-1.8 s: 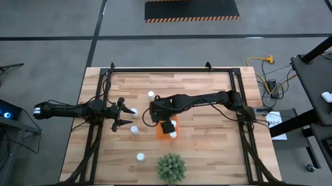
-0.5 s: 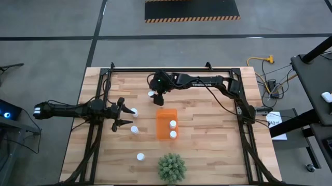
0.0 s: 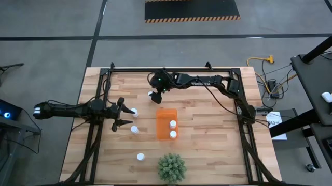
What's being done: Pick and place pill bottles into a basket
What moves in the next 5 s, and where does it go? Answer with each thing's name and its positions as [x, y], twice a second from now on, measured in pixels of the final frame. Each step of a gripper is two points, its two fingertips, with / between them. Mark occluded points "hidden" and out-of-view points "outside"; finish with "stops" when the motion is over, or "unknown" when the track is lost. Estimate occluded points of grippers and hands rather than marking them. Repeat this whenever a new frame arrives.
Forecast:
white pill bottle: [151, 96] [151, 96] [151, 96] [151, 95] [152, 96] [154, 97] [156, 100] [164, 106] [171, 112] [173, 115] [173, 116]
robot's right gripper: [150, 95]/[152, 88] [149, 97]/[152, 90] [149, 97]/[151, 90] [149, 96]/[151, 91] [149, 98]/[151, 94] [150, 98]/[151, 94] [153, 101]/[154, 96] [164, 108]/[164, 103] [169, 113]/[170, 109] [171, 116]/[172, 112] [171, 117]/[171, 112]

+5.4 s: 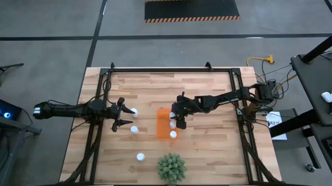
robot's right gripper: [171, 118]/[171, 113] [172, 117]/[172, 113] [172, 117]/[172, 112] [173, 117]/[173, 112] [172, 117]/[172, 111] [165, 113]/[165, 107] [158, 108]/[159, 101] [160, 109]/[161, 103] [163, 108]/[165, 102] [178, 110]/[178, 103] [191, 108]/[190, 100]

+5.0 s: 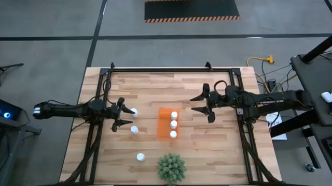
robot's left gripper: [135, 114]/[133, 122] [135, 114]/[133, 122] [135, 114]/[133, 122] [135, 114]/[133, 122] [135, 114]/[133, 122] [135, 114]/[133, 122] [135, 114]/[133, 122] [135, 114]/[133, 122] [135, 114]/[133, 122] [134, 110]/[133, 117] [132, 106]/[130, 114]
robot's right gripper: [191, 108]/[190, 100] [204, 106]/[202, 98] [219, 107]/[217, 99] [222, 108]/[221, 100] [214, 112]/[213, 105] [212, 109]/[212, 102] [209, 112]/[209, 105] stops

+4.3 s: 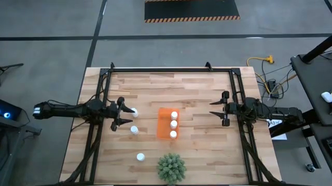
robot's left gripper: [135, 113]/[133, 121] [133, 108]/[132, 115] [127, 102]/[124, 110] [126, 104]/[121, 113] [123, 109]/[117, 119] [124, 120]/[116, 129] [129, 134]/[122, 143] [140, 139]/[133, 148] [147, 138]/[139, 147] [152, 147]/[145, 155] [151, 155]/[144, 162]

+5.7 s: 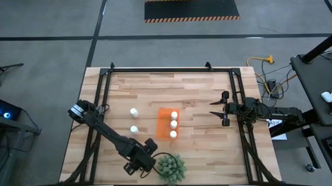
robot's left gripper: [150, 158]/[143, 164] [146, 155]/[140, 162] [145, 154]/[140, 161] [144, 156]/[141, 160] [144, 151]/[141, 156] [150, 142]/[147, 147] [158, 132]/[155, 137] [164, 132]/[161, 136] stops

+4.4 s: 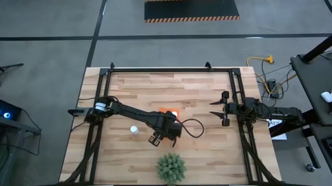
robot's left gripper: [166, 129]/[164, 133] [166, 130]/[163, 135] [166, 129]/[162, 134] [169, 127]/[166, 132] [167, 126]/[164, 132] [163, 126]/[160, 132] [157, 127]/[154, 134] [140, 123]/[138, 130] [140, 135]/[136, 142] [138, 151]/[135, 158] [143, 158]/[144, 165]

